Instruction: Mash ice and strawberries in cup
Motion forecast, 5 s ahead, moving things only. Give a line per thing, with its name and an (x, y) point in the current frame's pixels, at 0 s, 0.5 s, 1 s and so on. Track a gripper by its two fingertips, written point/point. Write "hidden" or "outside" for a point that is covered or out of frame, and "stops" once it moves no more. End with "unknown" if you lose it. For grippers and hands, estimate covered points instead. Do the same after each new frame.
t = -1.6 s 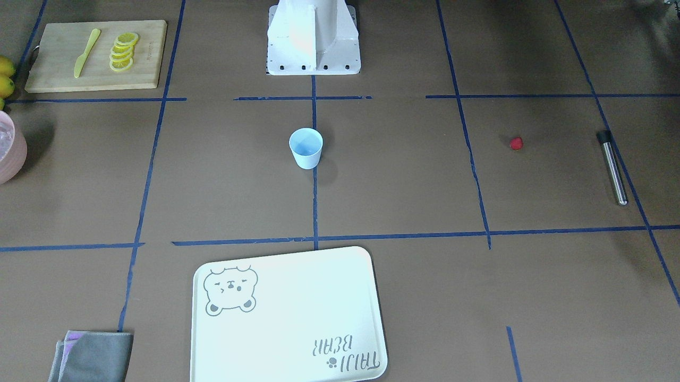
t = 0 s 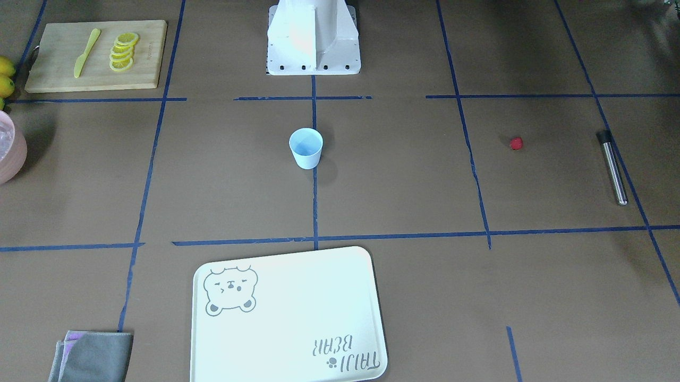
robot's right gripper: outside outside outside outside outside outside outside outside outside (54, 128)/(46, 126) (179, 129)/(172, 127)

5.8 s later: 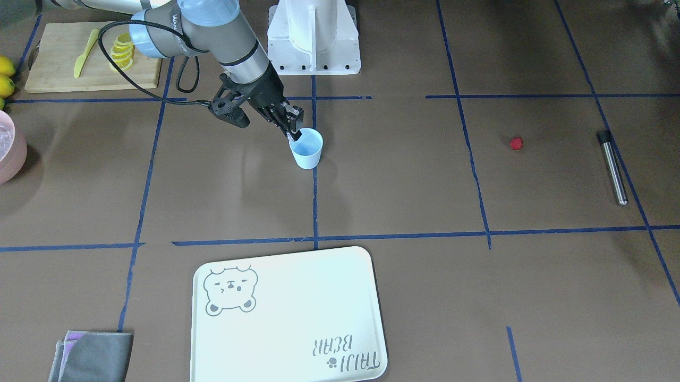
robot's right gripper: (298, 138)/(291, 136) (313, 143)/(305, 141) (316, 145)/(294, 136) (213, 154)/(186, 140) (74, 141)/(40, 133) outside outside outside outside outside outside

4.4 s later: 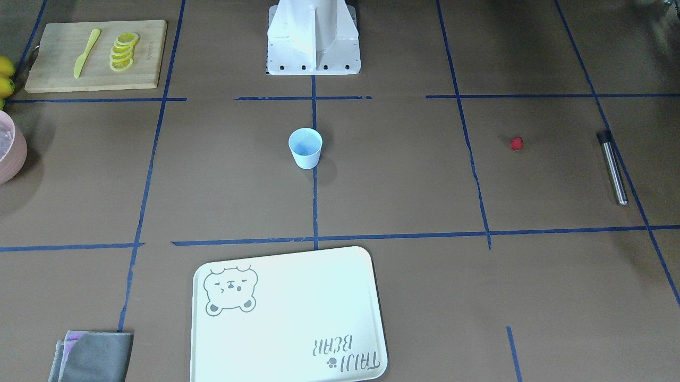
robot's right gripper: outside outside outside outside outside outside outside outside outside (9, 128)/(2, 125) (163, 134)/(157, 130)

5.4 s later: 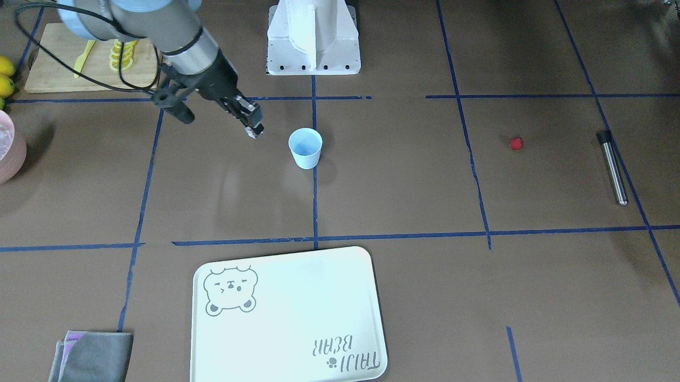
clear ice cube: (253, 133) (277, 136) (301, 139) hidden hidden hidden hidden hidden hidden hidden hidden
robot's right gripper: (260, 132)/(253, 128) (298, 134)/(291, 130) (308, 140)/(301, 136) (313, 142)/(292, 131) (232, 150)/(210, 134) (104, 141)/(78, 128) (15, 141)/outside outside outside outside outside

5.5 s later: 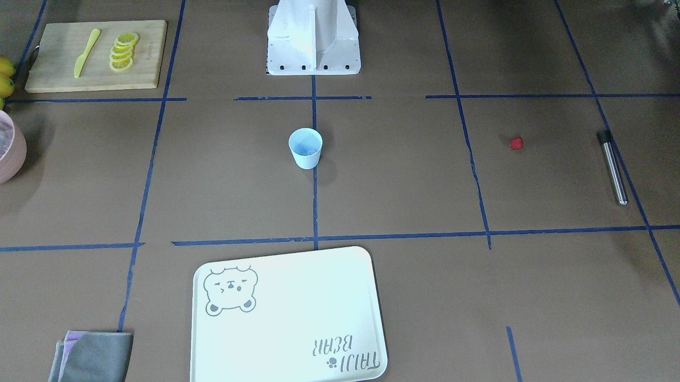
clear ice cube: hidden hidden hidden hidden hidden (214, 128) (261, 130) (301, 134) (303, 140) (304, 145) (305, 147)
robot's left gripper: outside outside outside outside outside outside outside outside outside outside/(677, 108) (645, 126)/(607, 125)
robot's right gripper: outside outside outside outside (40, 132)/(33, 131) (162, 133)/(156, 132) (279, 132)/(272, 130) (307, 134)/(300, 132) (312, 135)/(295, 130) (289, 134)/(261, 126) (157, 146)/(127, 137)

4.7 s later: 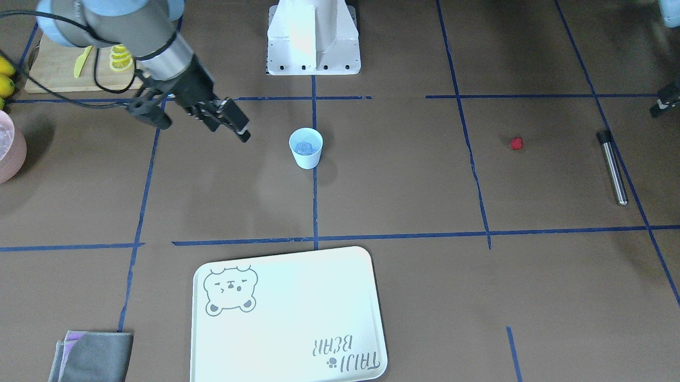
red strawberry: (516, 143) (516, 143) (516, 143) (516, 143) (516, 143) (516, 143) (517, 144) (517, 144) (506, 137) (436, 125) (381, 118)
robot's left gripper: outside/(655, 114) (614, 129)/(578, 128) (562, 133)/(528, 133) (543, 138)/(510, 139) (538, 143)/(507, 145) (535, 145)/(505, 147) (532, 145)/(505, 147) (526, 146)/(506, 147) (513, 142)/(502, 142) (455, 126)/(445, 124) (344, 127)/(333, 125)
robot's right gripper: (249, 139)/(220, 130) (116, 143)/(85, 136) (79, 138)/(48, 132) (77, 138)/(46, 132) (77, 138)/(45, 132) (77, 138)/(45, 132) (76, 137)/(45, 132) (77, 137)/(45, 132) (74, 136)/(42, 131) (64, 133)/(33, 127) (51, 130)/(22, 123)

